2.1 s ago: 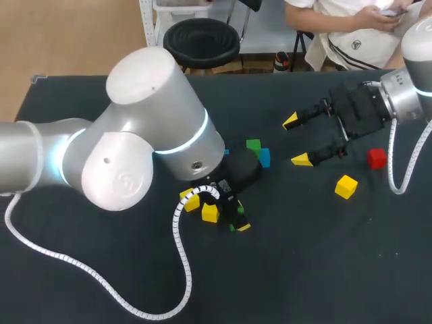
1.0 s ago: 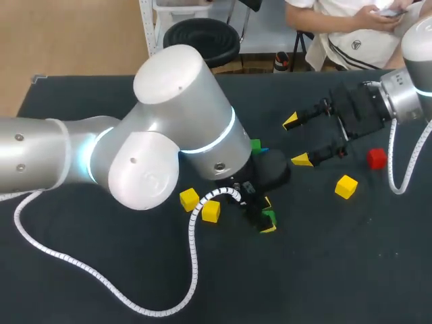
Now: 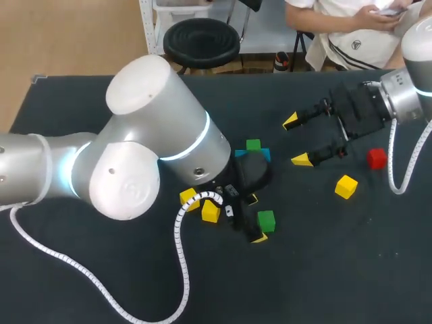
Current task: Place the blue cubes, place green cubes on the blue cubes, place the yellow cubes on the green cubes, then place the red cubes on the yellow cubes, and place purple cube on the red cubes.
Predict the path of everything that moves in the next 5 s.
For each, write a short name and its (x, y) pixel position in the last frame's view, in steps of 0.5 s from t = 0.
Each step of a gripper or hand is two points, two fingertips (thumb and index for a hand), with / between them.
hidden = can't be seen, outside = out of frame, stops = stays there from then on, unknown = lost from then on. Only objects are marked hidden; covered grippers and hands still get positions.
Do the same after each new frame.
green cube: (266, 221) (266, 221) (266, 220) (259, 216) (252, 209) (244, 201) (238, 193) (235, 184) (233, 184) (227, 170) (227, 154)
robot's left gripper: (253, 204)/(261, 238) (258, 200)/(265, 233) (261, 207)/(266, 229) (257, 208)/(259, 220) (245, 201)/(245, 215) (241, 200)/(241, 213) (235, 179)/(236, 192) (233, 176)/(233, 189) (231, 175)/(231, 188) (227, 161)/(227, 174) (226, 144)/(228, 155)

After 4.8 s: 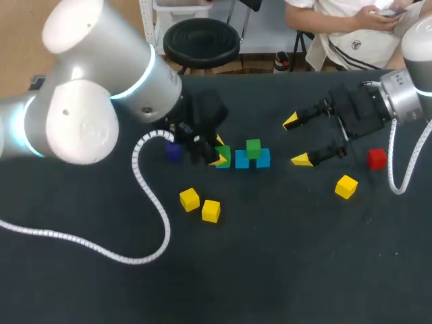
green cube: (223, 157) (233, 151) (233, 153) (232, 152) (231, 150) (232, 149) (232, 146) (230, 149) (230, 151) (232, 149) (233, 148)
hand on the left: (379, 9)/(400, 19) (379, 9)/(400, 19) (379, 9)/(400, 19) (379, 9)/(400, 19) (379, 9)/(400, 19) (379, 10)/(399, 19) (386, 11)/(397, 19) (389, 11)/(394, 20) (384, 10)/(393, 20) (389, 11)/(398, 20) (387, 12)/(400, 22)
robot's left gripper: (220, 148)/(221, 160) (230, 144)/(232, 154) (230, 148)/(232, 158) (229, 145)/(231, 155) (227, 145)/(229, 155) (229, 143)/(231, 153) (228, 139)/(230, 149) (226, 143)/(228, 153) (228, 142)/(230, 152) stops

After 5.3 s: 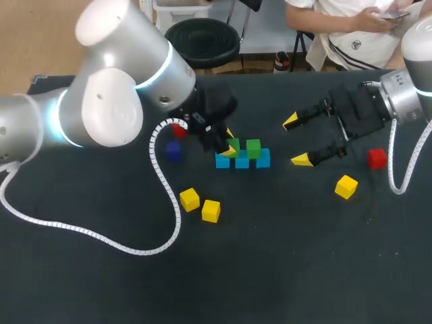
robot's left gripper: (230, 141)/(231, 151) (230, 143)/(230, 153) (230, 142)/(231, 152) (230, 142)/(231, 152) (229, 136)/(232, 160) (229, 121)/(231, 152) (216, 111)/(216, 142) (203, 106)/(204, 136) (200, 109)/(201, 140) stops
robot's right gripper: (293, 160)/(285, 128) (293, 160)/(285, 128) (293, 160)/(285, 128) (293, 160)/(285, 128) (293, 160)/(285, 128) (293, 160)/(285, 128) (293, 160)/(285, 128) (293, 160)/(285, 128) (293, 160)/(285, 128) (291, 162)/(285, 130) (277, 188)/(276, 153)

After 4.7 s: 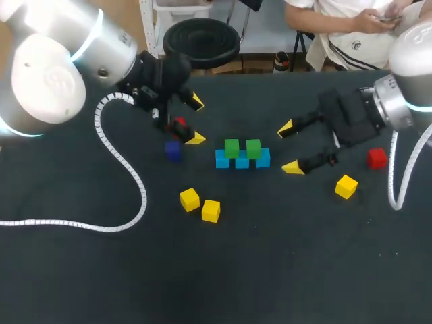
hand on the right: (385, 15)/(398, 17) (385, 15)/(398, 17) (385, 16)/(397, 18) (385, 16)/(397, 18) (385, 16)/(397, 18) (385, 16)/(397, 18) (385, 16)/(397, 18) (389, 11)/(399, 15) (398, 4)/(405, 7) outside outside
robot's right gripper: (285, 168)/(281, 136) (271, 199)/(272, 161) (247, 212)/(246, 177) (237, 228)/(237, 195) (230, 228)/(229, 192) (219, 222)/(219, 190) (214, 229)/(216, 195) (215, 228)/(216, 195) (211, 227)/(212, 201) (213, 228)/(214, 195) (212, 223)/(212, 190)

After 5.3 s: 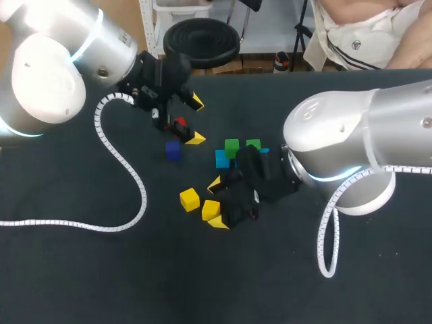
yellow cube: (211, 211) (210, 205) (240, 195) (262, 167) (263, 161) (259, 153) (257, 151) (255, 151) (251, 145) (248, 149) (248, 150)
robot's right gripper: (212, 223)/(211, 191) (212, 211)/(211, 200) (242, 201)/(241, 189) (264, 173)/(262, 160) (264, 167)/(262, 153) (261, 160)/(259, 146) (258, 157)/(257, 144) (255, 156)/(252, 143) (255, 152)/(253, 140) (246, 152)/(245, 141) (246, 152)/(244, 141)

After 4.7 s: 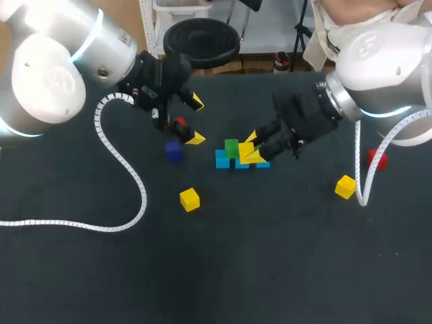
yellow cube: (247, 153) (249, 148) (250, 143) (247, 141) (245, 140) (245, 139) stops
robot's right gripper: (249, 158)/(247, 148) (249, 148)/(248, 137) (251, 149)/(250, 139) (248, 144)/(247, 134) (245, 146)/(244, 135) (247, 146)/(246, 136) (245, 143)/(244, 132) (244, 145)/(244, 135) (243, 142)/(243, 132) stops

